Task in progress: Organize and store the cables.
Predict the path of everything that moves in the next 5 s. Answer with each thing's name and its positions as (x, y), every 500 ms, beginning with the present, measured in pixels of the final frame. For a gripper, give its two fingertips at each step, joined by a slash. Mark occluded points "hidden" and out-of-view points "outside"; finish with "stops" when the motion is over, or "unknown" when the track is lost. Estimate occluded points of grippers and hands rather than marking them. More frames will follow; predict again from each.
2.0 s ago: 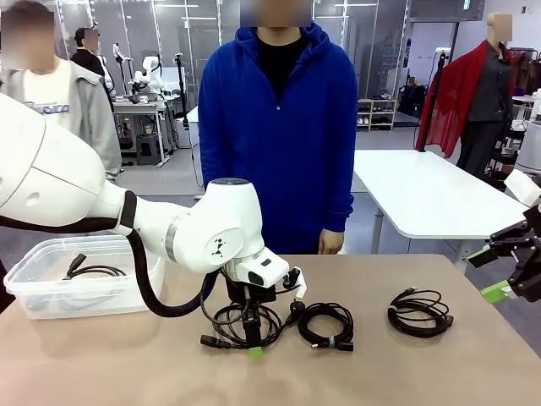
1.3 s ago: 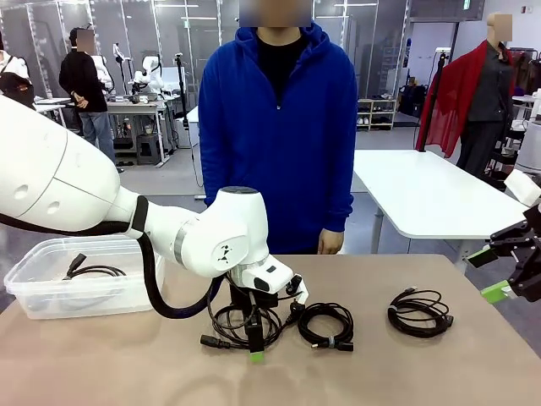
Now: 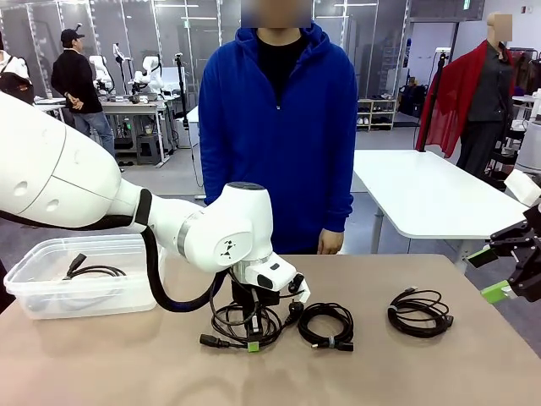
black power cord: (249, 325) (245, 314) (239, 300) (238, 297) (231, 286) (201, 269) (173, 255) (132, 235) (100, 233) (68, 232) (72, 239)
robot's left gripper: (255, 348)/(255, 345) (246, 330)/(246, 326) (241, 318)/(241, 315) (242, 317)/(242, 314) (229, 303)/(230, 300) (190, 285)/(193, 281) (160, 273)/(162, 269) (112, 251)/(115, 247) (68, 247)/(70, 244) (52, 245)/(54, 242) (53, 248)/(55, 245)

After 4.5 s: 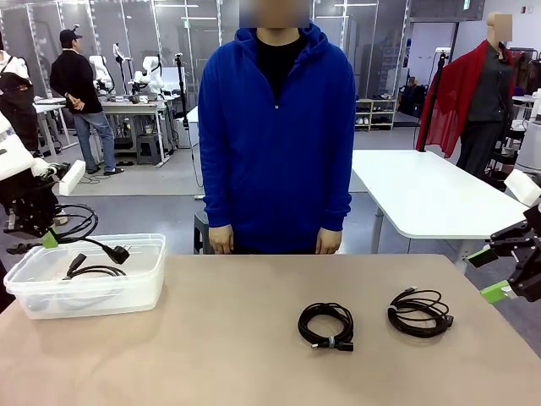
black power cord: (68, 232) (72, 239) (76, 246) (79, 253) (78, 256) (81, 263) (84, 277) (85, 282) stops
robot's left gripper: (52, 245)/(54, 242) (53, 248)/(55, 245) (60, 259)/(62, 256) (64, 262)/(67, 259) (66, 268)/(68, 264) (69, 278)/(71, 275) (69, 284)/(77, 274) (64, 279)/(79, 258) (64, 276)/(80, 253) stops

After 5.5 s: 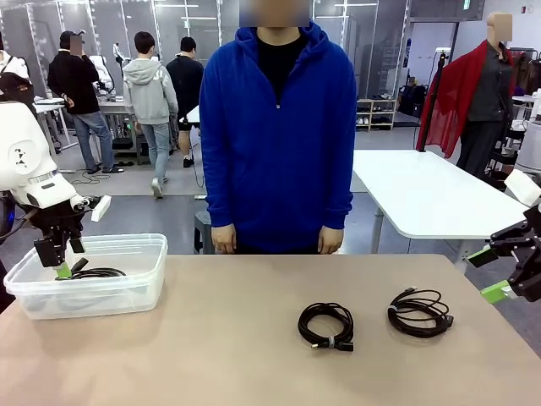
robot's left gripper: (64, 276)/(79, 253) (64, 276)/(79, 253) (63, 270)/(79, 247) (45, 270)/(66, 248) (44, 271)/(56, 250) (29, 271)/(30, 248) outside outside outside outside (37, 255)/(45, 218)

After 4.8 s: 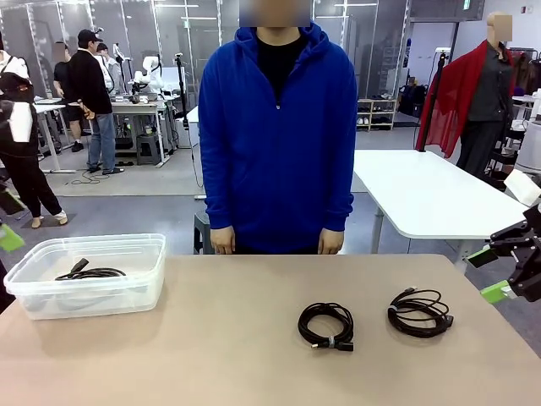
robot's left gripper: (15, 246)/(21, 212) (65, 263)/(76, 223) (73, 261)/(84, 222) (83, 264)/(94, 224) (178, 275)/(179, 239) (245, 287)/(241, 251) (296, 301)/(287, 265) (297, 300)/(288, 264) (307, 299)/(298, 264) (324, 314)/(315, 277) (334, 323)/(327, 289)

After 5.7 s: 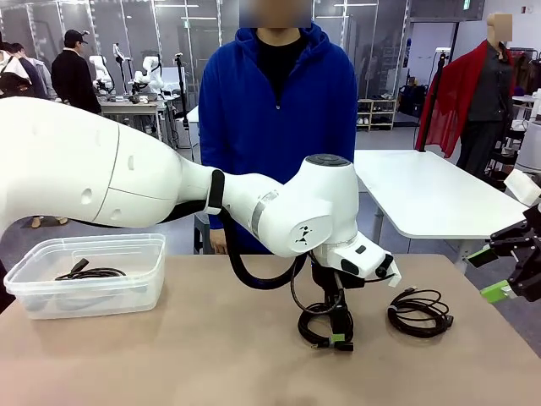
tightly coiled black cable: (326, 327) (326, 327) (326, 327) (326, 327) (326, 327) (325, 328) (324, 324) (323, 308) (321, 305) (319, 301) (317, 297)
robot's left gripper: (340, 336)/(334, 303) (342, 353)/(334, 321) (341, 356)/(333, 326) (342, 357)/(335, 330) (338, 358)/(331, 336) (336, 354)/(333, 343) (334, 350)/(333, 344) (333, 329)/(331, 324) (328, 327)/(327, 321) (329, 325)/(328, 320) (324, 320)/(324, 315)

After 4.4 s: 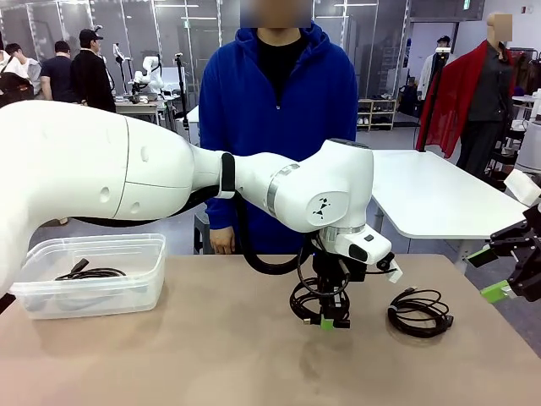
tightly coiled black cable: (320, 302) (317, 298) (303, 289) (280, 285) (258, 276) (236, 261) (208, 246) (176, 238) (134, 232) (107, 242) (106, 243)
robot's left gripper: (329, 325)/(328, 320) (327, 323)/(326, 318) (306, 310)/(307, 305) (278, 307)/(279, 301) (258, 299)/(260, 294) (237, 282)/(238, 277) (213, 265)/(214, 260) (177, 259)/(178, 255) (138, 253)/(138, 249) (115, 261)/(114, 258) (116, 261)/(114, 257)

